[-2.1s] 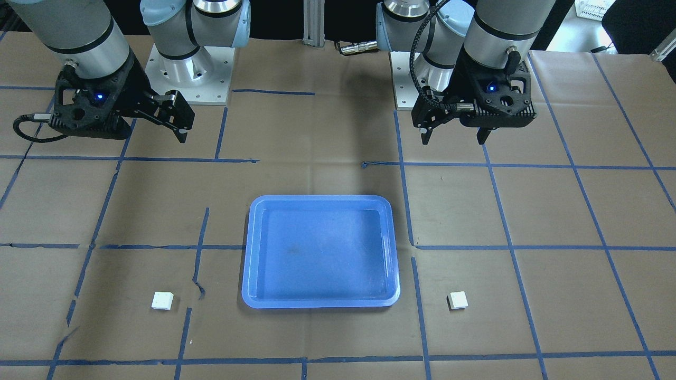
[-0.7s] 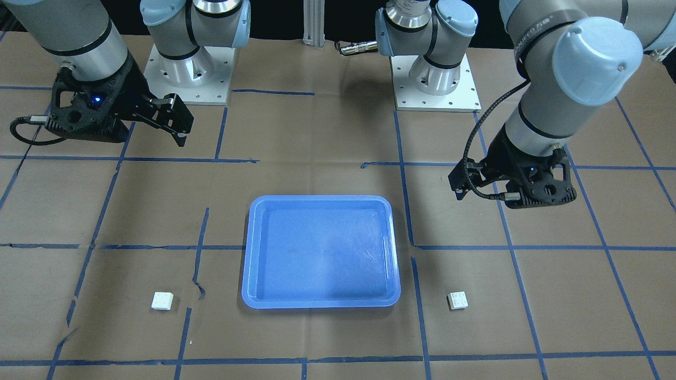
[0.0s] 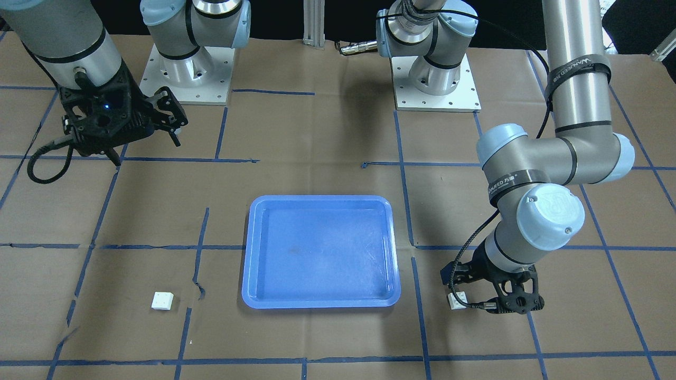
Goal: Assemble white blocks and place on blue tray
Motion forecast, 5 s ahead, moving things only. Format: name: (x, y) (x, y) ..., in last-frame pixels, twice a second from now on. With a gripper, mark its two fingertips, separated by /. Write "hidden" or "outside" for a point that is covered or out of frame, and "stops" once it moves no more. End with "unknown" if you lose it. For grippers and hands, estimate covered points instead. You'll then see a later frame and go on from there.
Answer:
white block: (457, 301) (457, 301) (457, 300) (456, 295) (398, 268) (350, 247) (339, 243) (334, 242) stops
robot's left gripper: (491, 279)/(450, 283) (478, 297)/(441, 299) (467, 301)/(449, 302) (463, 296)/(447, 293) (406, 273)/(394, 261) (353, 255)/(349, 241) (334, 245)/(333, 231) (330, 249)/(329, 235) (331, 253)/(328, 220) (346, 224)/(337, 185) (406, 171)/(383, 132)
robot's right gripper: (176, 145)/(122, 163) (154, 163)/(114, 201) (119, 197)/(98, 244) (128, 236)/(114, 283) (145, 260)/(135, 304) (154, 270)/(146, 313) (156, 275)/(148, 317) (158, 277)/(149, 319) (162, 277)/(156, 314) (165, 285)/(161, 305) (158, 288)/(155, 304)

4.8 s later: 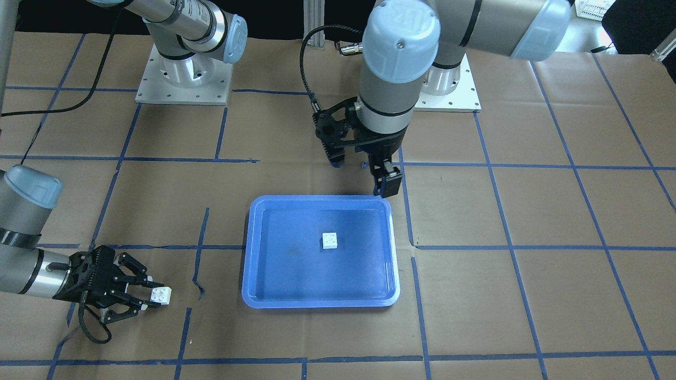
white block: (161, 296) (179, 284) (209, 272) (267, 257) (291, 251) (312, 246) (315, 244) stops
robot's left gripper: (378, 192)/(361, 152) (442, 154)/(408, 120) (468, 158)/(417, 150) (480, 152)/(430, 156) (481, 146)/(431, 150) stops
robot's right gripper: (162, 288)/(159, 304) (161, 284)/(157, 301) (207, 264)/(205, 280) (267, 250)/(264, 265) (308, 233)/(306, 247) (315, 239)/(313, 252) stops

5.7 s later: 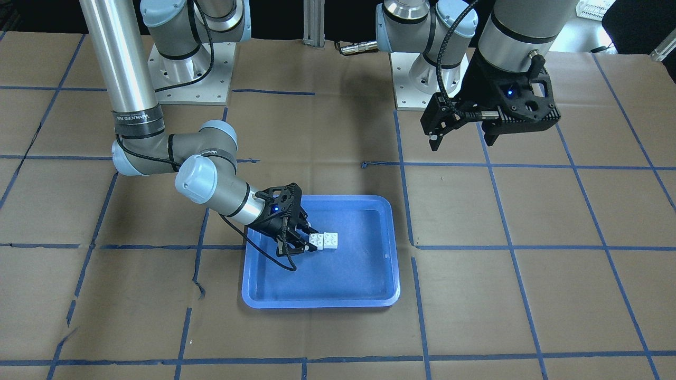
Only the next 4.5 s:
robot's right gripper: (316, 236)/(315, 249) (316, 235)/(315, 249) (316, 235)/(315, 249) (316, 233)/(314, 250) (316, 230)/(313, 254) (311, 219)/(301, 255) (276, 203)/(251, 239) (213, 183)/(166, 203) (181, 141)/(126, 140) (178, 128)/(123, 122)

